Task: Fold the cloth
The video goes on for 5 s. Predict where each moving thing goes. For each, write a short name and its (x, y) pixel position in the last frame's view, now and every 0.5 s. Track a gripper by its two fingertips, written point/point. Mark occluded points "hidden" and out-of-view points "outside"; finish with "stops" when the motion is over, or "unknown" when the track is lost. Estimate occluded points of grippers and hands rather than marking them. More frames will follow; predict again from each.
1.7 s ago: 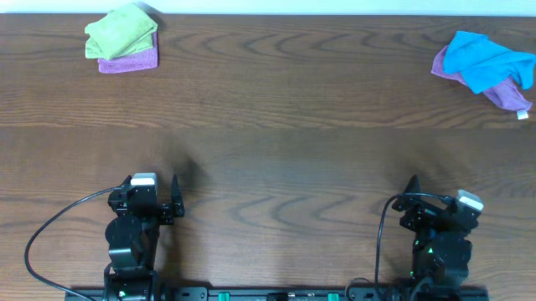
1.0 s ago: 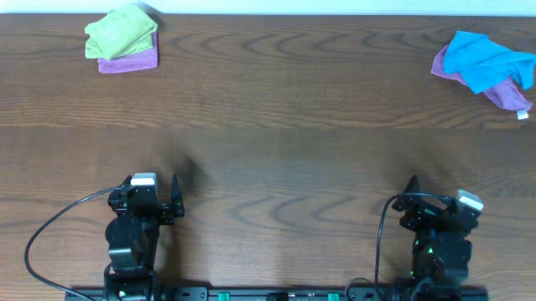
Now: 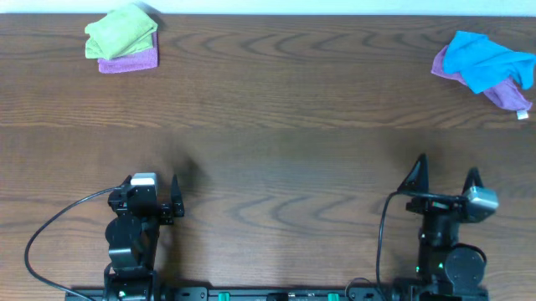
blue cloth: (487, 62) (487, 62) (487, 62) (487, 62) (487, 62) (487, 62) (487, 62) (487, 62) (474, 63) (444, 70) (398, 89)
robot's right gripper: (422, 153)/(470, 166) (429, 80)/(475, 93) (442, 57)/(488, 60) (441, 67)/(483, 61) (438, 73)/(476, 66) (438, 71)/(470, 65) (436, 74)/(461, 69) (453, 72)/(453, 72) (420, 59)/(420, 59) (412, 38)/(412, 38) (417, 41)/(417, 41)

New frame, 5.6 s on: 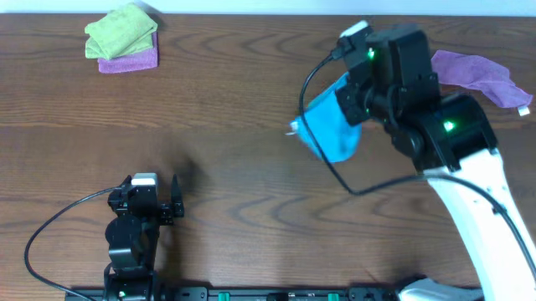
blue cloth: (332, 120) (340, 150) (323, 161) (309, 152) (307, 146) (324, 129) (331, 116) (346, 92) (316, 103) (272, 124) (271, 118)
robot's right gripper: (348, 81)/(348, 81) (359, 112)/(359, 112) (315, 100)/(315, 100) (271, 104)/(271, 104) (270, 99)/(270, 99) (356, 53)/(356, 53) (341, 57)/(341, 57) (387, 15)/(387, 15) (372, 18)/(372, 18) (255, 87)/(255, 87) (297, 57)/(297, 57)

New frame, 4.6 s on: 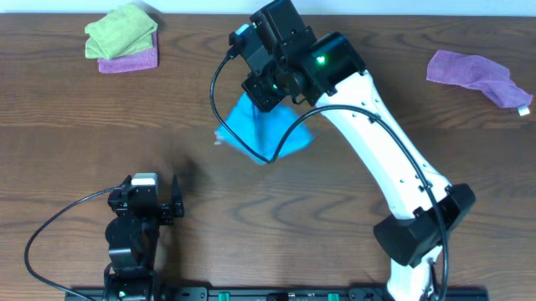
blue cloth: (264, 128) (273, 115) (293, 112) stops
robot's right gripper: (254, 88)/(254, 88) (320, 53)/(320, 53) (354, 92)/(388, 79) (314, 99)/(322, 96) (277, 131)/(293, 115) (308, 153)/(332, 130) (288, 174)/(304, 150) (276, 153)/(284, 140) (269, 157)/(277, 143) (272, 151)/(278, 138) (273, 145)/(279, 133)

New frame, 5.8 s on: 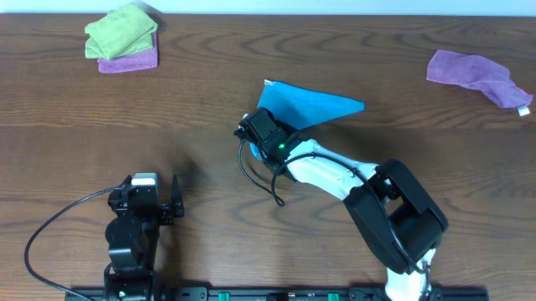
blue cloth: (293, 112) (304, 112) (307, 120) stops
robot's right gripper: (279, 136)/(279, 136) (294, 121)/(294, 121) (300, 125)/(306, 115) (296, 156)/(303, 146) (279, 164)/(284, 155) (285, 156)/(291, 148) (284, 157)/(291, 148) (284, 152)/(291, 142) (286, 149)/(291, 141) (287, 155)/(292, 148) (282, 155)/(287, 147)

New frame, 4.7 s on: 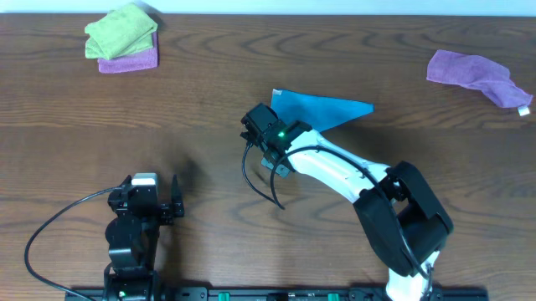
blue cloth: (307, 120) (307, 120) (308, 120) (317, 123) (327, 155) (331, 171) (332, 176) (332, 176) (332, 176) (330, 164) (308, 165)
robot's right gripper: (283, 157)/(288, 149) (282, 155)/(287, 148) (291, 145)/(291, 145) (311, 146)/(311, 146) (337, 157)/(337, 157) (344, 193)/(346, 190) (319, 164)/(319, 163) (305, 159)/(305, 159) (297, 160)/(297, 160) (286, 134)/(286, 134) (267, 114)/(267, 114)

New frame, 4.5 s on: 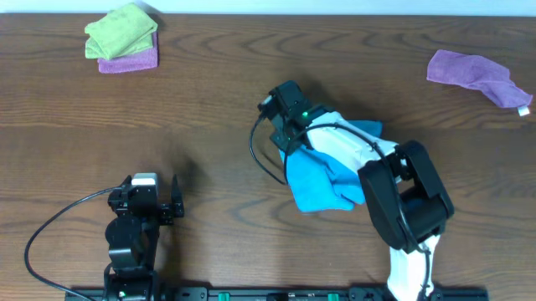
blue cloth: (330, 164) (308, 165) (296, 154) stops
robot's left gripper: (132, 177)/(174, 177) (132, 177)/(174, 177) (132, 177)/(174, 177) (132, 177)/(174, 177) (132, 177)/(174, 177) (147, 174)/(187, 178) (194, 172)/(222, 191) (196, 171)/(221, 182) (230, 133)/(252, 144) (266, 113)/(287, 121) (263, 99)/(275, 103)
robot's right gripper: (286, 134)/(286, 134) (267, 114)/(267, 114) (256, 108)/(256, 108) (251, 112)/(274, 91) (301, 116)/(341, 81) (381, 241)/(432, 206) (382, 246)/(434, 219) (368, 244)/(419, 220) (365, 242)/(416, 217) (368, 237)/(419, 213) (379, 199)/(408, 193)

